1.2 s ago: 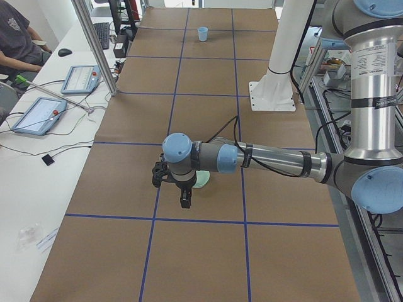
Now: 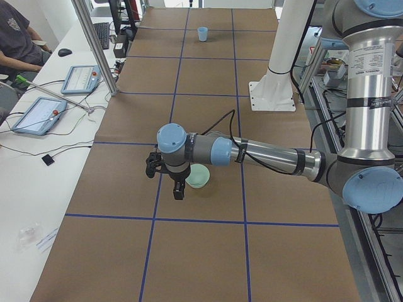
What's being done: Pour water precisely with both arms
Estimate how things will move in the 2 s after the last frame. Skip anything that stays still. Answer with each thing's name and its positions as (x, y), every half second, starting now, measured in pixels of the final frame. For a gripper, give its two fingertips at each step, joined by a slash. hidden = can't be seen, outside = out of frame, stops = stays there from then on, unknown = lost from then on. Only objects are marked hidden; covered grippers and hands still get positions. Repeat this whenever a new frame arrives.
robot's left gripper: (181, 196)/(185, 175) (181, 192)/(184, 171) (177, 187)/(182, 167) stops

